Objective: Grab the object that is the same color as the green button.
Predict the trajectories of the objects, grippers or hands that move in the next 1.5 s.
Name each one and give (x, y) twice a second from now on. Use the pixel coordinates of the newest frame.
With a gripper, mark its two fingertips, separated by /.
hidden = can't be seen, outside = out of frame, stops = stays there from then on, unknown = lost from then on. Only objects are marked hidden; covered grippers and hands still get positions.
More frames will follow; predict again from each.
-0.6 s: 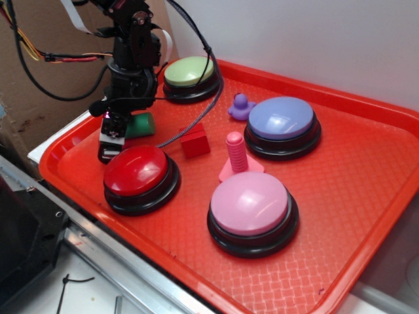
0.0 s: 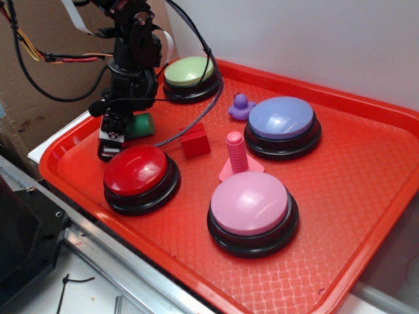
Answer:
green cylinder: (136, 126) (128, 117) (83, 57) (48, 10)
robot gripper: (125, 138)/(124, 120) (118, 130)/(117, 113) (75, 73)/(71, 54) (43, 27)/(37, 9)

